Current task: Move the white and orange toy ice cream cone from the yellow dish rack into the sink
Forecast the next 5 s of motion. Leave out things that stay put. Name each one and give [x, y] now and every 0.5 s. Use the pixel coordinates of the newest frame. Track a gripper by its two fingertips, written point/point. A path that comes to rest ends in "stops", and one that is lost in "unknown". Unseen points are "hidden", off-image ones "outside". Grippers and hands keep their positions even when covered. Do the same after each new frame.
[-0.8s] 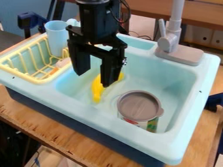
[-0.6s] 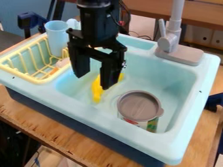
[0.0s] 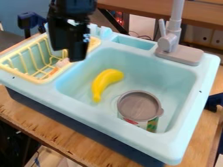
white and orange toy ice cream cone: [60, 66] [60, 66] [60, 66] [60, 66] [59, 66] [57, 66] [54, 60] [68, 49] [97, 40] [116, 56] [136, 71]
black robot gripper: [60, 49]/[76, 60] [35, 41]/[50, 53] [39, 52]/[52, 62] [42, 62]/[53, 71] [42, 68]/[50, 75] [40, 72]/[47, 77] [37, 69]/[42, 73] [49, 59]/[53, 64] [74, 51]/[78, 56] [94, 63]/[98, 69] [114, 76]/[118, 83]

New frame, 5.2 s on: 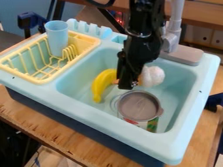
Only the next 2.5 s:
white and orange toy ice cream cone: [144, 77] [146, 85] stops
black robot gripper: [122, 81]/[125, 88] [125, 87]/[131, 95] [129, 85]/[139, 98] [113, 66]/[124, 85] [91, 61]/[107, 76] [82, 58]/[101, 73]

